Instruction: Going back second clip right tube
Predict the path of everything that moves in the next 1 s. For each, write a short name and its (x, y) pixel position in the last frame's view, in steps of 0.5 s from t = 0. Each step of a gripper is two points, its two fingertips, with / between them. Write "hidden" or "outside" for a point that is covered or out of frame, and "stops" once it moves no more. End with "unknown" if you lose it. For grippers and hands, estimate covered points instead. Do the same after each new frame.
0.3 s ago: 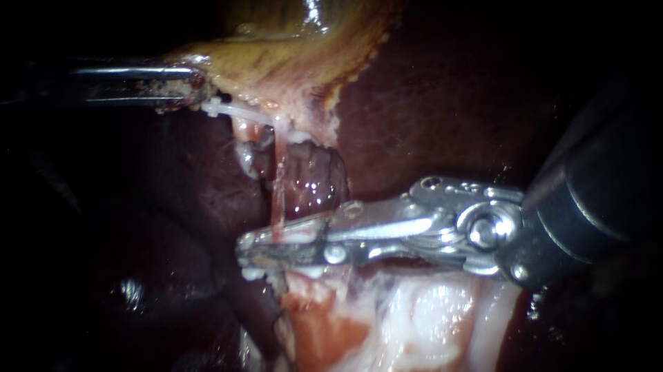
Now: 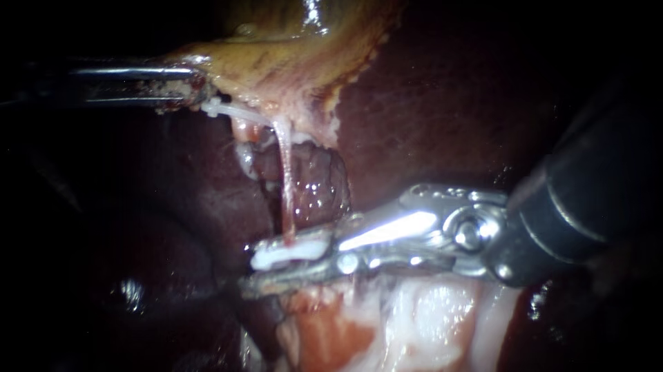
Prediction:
white surgical clip: (290, 253) (305, 234) (301, 240)
right gripper: (254, 248)/(237, 287) (302, 196)/(281, 248) (378, 190)/(373, 255)

